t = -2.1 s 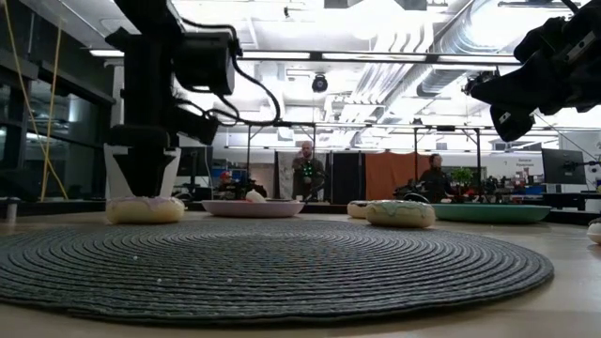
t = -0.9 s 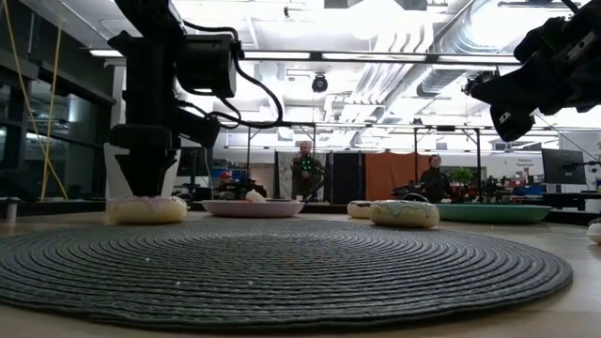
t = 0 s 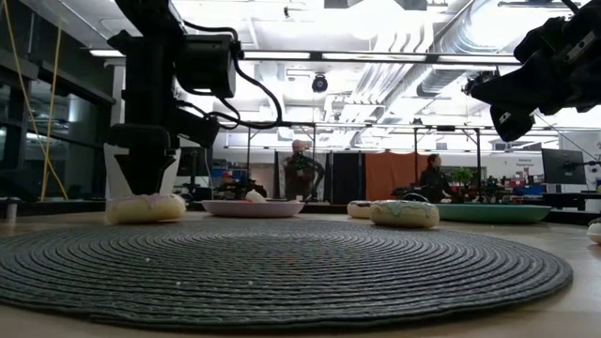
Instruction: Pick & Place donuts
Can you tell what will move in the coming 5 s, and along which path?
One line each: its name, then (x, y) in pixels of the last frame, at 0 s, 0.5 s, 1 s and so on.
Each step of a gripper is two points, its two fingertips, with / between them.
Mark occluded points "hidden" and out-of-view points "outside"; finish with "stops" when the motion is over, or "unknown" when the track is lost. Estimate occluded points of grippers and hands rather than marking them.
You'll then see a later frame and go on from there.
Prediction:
purple-iced donut: (146, 208) (145, 210) (146, 210) (147, 210) (147, 210) (203, 190) (259, 169) (315, 152) (371, 152) (412, 151) (385, 143)
robot's left gripper: (154, 210)/(151, 214) (162, 197)/(158, 199) (157, 199)/(152, 203) (153, 213)/(149, 216) (151, 216)/(148, 218) (169, 193)/(167, 194) (231, 161)/(230, 159) (320, 158)/(324, 156) (382, 163)/(389, 157) (409, 169)/(416, 162) (415, 159)/(421, 151)

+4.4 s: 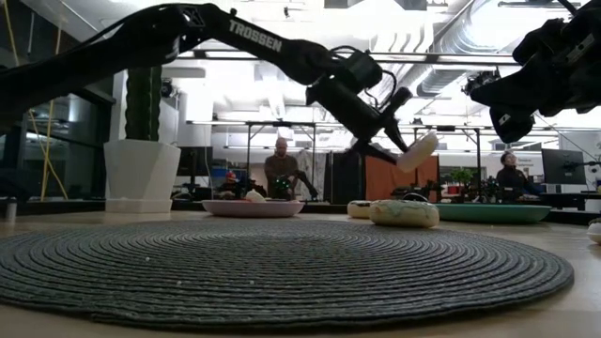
purple-iced donut: (417, 152) (391, 145) (365, 137) (357, 129) (362, 121) (380, 110) (404, 105) (402, 111) (397, 114) stops
robot's left gripper: (407, 165)/(414, 158) (414, 163)/(420, 156) (368, 156)/(374, 151) (345, 141)/(350, 137) (355, 135)/(359, 129) (372, 127)/(375, 121) (403, 114)/(411, 107) (382, 127)/(390, 121) stops
robot's right gripper: (473, 95)/(473, 95) (473, 95)/(473, 95) (473, 95)/(473, 95) (473, 95)/(473, 95) (473, 95)/(473, 95) (463, 87)/(463, 87) (465, 41)/(465, 41) (457, 93)/(457, 95) (454, 85)/(456, 118) (432, 84)/(436, 120) (395, 83)/(402, 116)

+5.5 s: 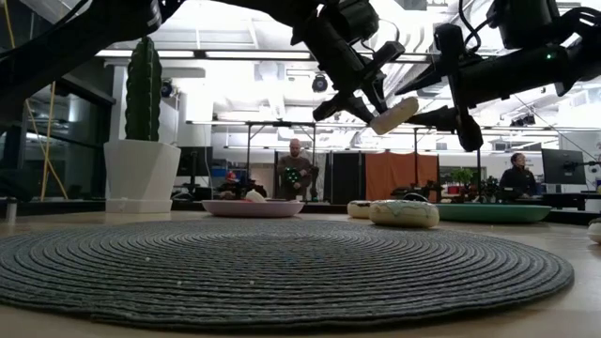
purple-iced donut: (394, 115) (395, 116) (396, 117) (396, 118) (396, 120) (396, 123) (399, 128) (412, 148) (432, 174) (450, 189) (464, 195)
robot's left gripper: (380, 128)/(388, 123) (382, 127)/(389, 122) (382, 127)/(390, 122) (382, 127)/(393, 119) (381, 128)/(400, 112) (374, 129)/(392, 113) (358, 121)/(374, 106) (334, 130)/(349, 118) stops
robot's right gripper: (395, 94)/(402, 118) (396, 99)/(401, 118) (397, 103)/(401, 118) (397, 105)/(401, 118) (397, 105)/(402, 119) (398, 111)/(403, 124) (399, 112)/(404, 126) (410, 137)/(418, 148) (431, 163)/(440, 172) (452, 182)/(463, 190) (457, 187)/(474, 197)

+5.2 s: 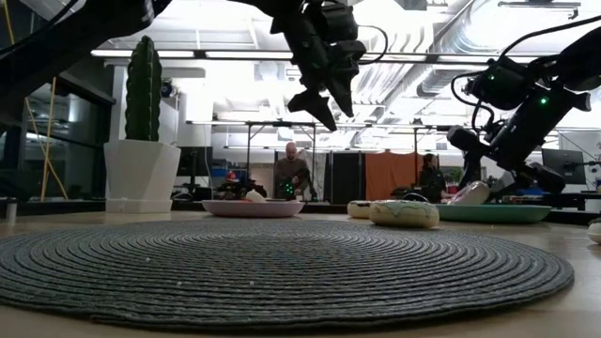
purple-iced donut: (469, 196) (472, 200) (476, 206) stops
robot's left gripper: (335, 131)/(350, 118) (323, 83)/(337, 67) (284, 55)/(297, 41) (226, 71)/(238, 50) (190, 95)/(197, 69) (192, 102)/(190, 74) (185, 94)/(178, 67) (155, 53)/(132, 23) (153, 61)/(129, 33) (153, 67)/(130, 40) (153, 67)/(130, 40)
robot's right gripper: (457, 188)/(480, 200) (459, 190)/(488, 203) (471, 197)/(502, 206) (453, 164)/(478, 172) (415, 114)/(429, 132) outside outside outside outside/(437, 23) outside/(566, 53) outside

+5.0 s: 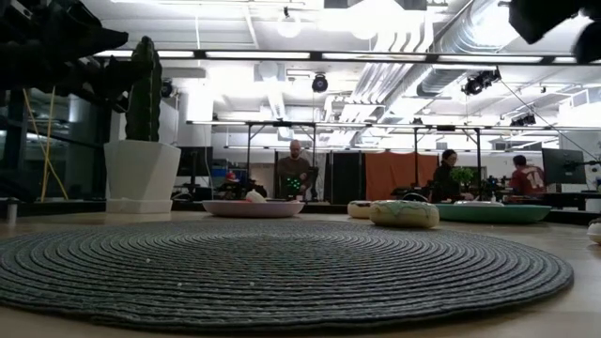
robot's right gripper: outside outside outside outside outside (587, 164)/outside (596, 202)/outside outside (599, 216)/outside (599, 216)/outside outside

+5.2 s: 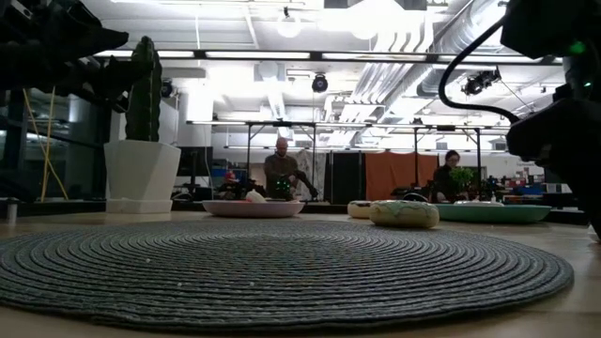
small white-iced donut: (598, 232) (599, 232) (599, 232) (595, 228) (582, 220) (495, 177) (396, 119) (339, 72) (313, 74) (281, 112) (275, 152)
robot's right gripper: outside outside outside outside (599, 234)/outside (504, 184)/(534, 203) (371, 99)/(386, 132) (323, 51)/(332, 77) (306, 60)/(316, 76) (265, 107)/(277, 119) (273, 157)/(283, 163)

